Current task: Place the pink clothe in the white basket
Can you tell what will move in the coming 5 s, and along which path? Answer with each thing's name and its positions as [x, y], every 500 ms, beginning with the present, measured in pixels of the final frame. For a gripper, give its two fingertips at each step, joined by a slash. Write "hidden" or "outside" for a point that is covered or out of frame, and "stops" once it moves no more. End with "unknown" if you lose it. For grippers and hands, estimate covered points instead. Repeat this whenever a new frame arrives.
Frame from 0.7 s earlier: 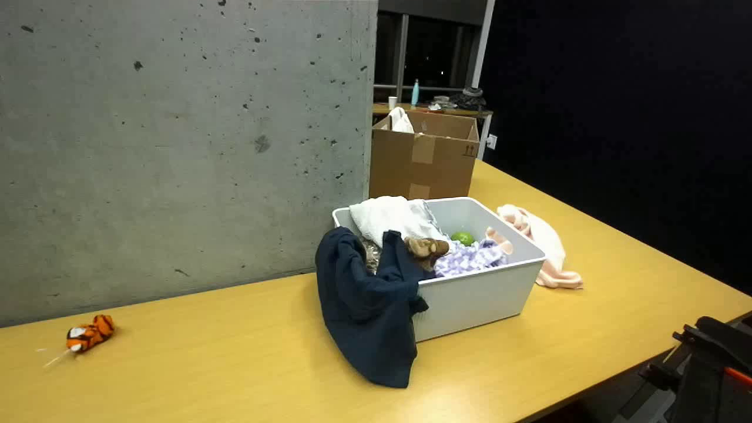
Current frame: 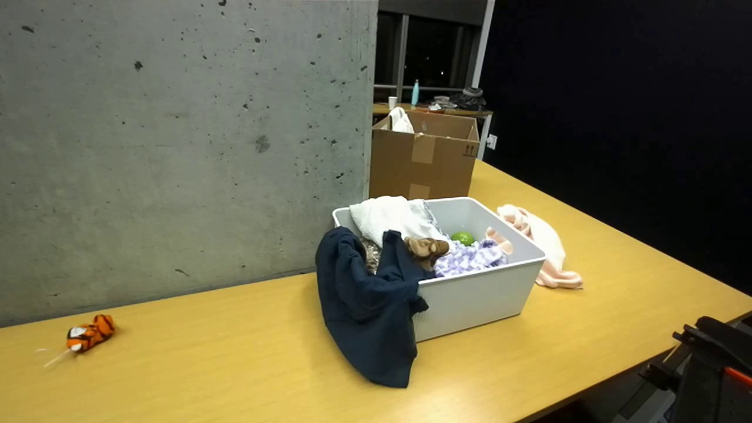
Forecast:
gripper: outside [701, 102]/[641, 97] [669, 157]/[615, 150] [648, 193]/[600, 182] [598, 209]/[557, 198] [585, 231]/[546, 222] [577, 241]/[539, 233] [568, 238]/[531, 229] [561, 249]/[526, 240] [548, 247]/[531, 243] [549, 232]/[548, 231]

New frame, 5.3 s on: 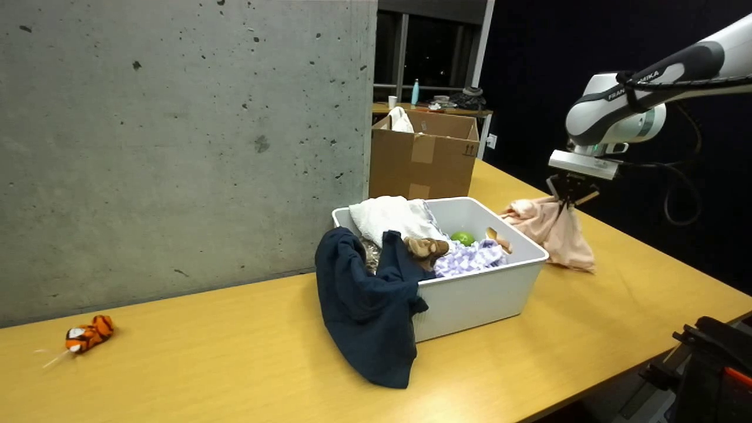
pink cloth: [551, 233] [565, 201] [576, 173] [561, 157] [529, 151] [495, 158] [468, 189] [456, 224] [452, 236] stops
gripper: [565, 212]/[564, 212] [591, 167]/[589, 167] [601, 136]/[599, 136] [585, 118]/[584, 117] [551, 111]/[550, 110] [508, 109]/[506, 108] [481, 143]/[476, 142] [506, 148]/[478, 144] [562, 147]/[522, 141] [593, 178]/[553, 173] [581, 213]/[543, 209]

